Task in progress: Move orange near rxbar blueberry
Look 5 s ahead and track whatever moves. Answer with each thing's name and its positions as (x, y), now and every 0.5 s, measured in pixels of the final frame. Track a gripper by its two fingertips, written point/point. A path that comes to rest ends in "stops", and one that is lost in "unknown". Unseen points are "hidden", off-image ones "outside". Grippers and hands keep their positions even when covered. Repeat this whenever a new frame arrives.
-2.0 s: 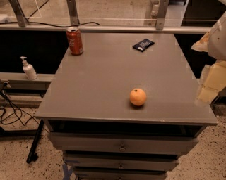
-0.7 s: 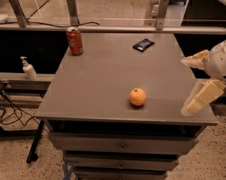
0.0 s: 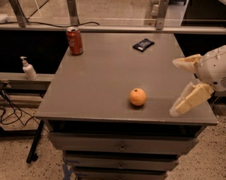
orange: (138, 97) (138, 97) (138, 97) (138, 97) (138, 97) (139, 95) (143, 91) (150, 74) (153, 62) (155, 44) (154, 25)
robot gripper: (173, 62)/(172, 113) (172, 64)/(169, 112) (159, 72)/(151, 115) (150, 76)/(140, 116) (141, 82)/(132, 110) (136, 85)/(130, 101) (139, 82)/(133, 95) (145, 66)/(140, 79) (149, 54)/(142, 66) (153, 37)/(145, 47) (152, 20)/(144, 27)

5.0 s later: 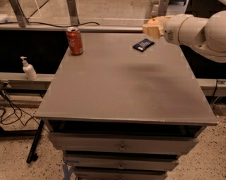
orange: (154, 25) (154, 25) (154, 24) (154, 25) (154, 31) (154, 38) (153, 42) (152, 43) (152, 44) (151, 44) (150, 45)
robot gripper: (152, 20)/(144, 27) (152, 20)/(144, 26) (152, 19)/(144, 25) (152, 21)/(144, 26) (152, 27)/(145, 32) (152, 34)/(145, 38) (151, 38)/(145, 42) (151, 38)/(145, 43) (151, 39)/(144, 44) (158, 36)/(139, 48) (170, 31)/(143, 46)

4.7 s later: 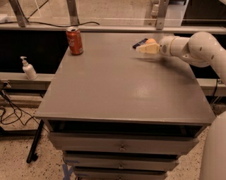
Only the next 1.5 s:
robot gripper: (161, 35)/(137, 49) (174, 29)/(147, 44) (188, 23)/(156, 39) (197, 19)/(162, 36)

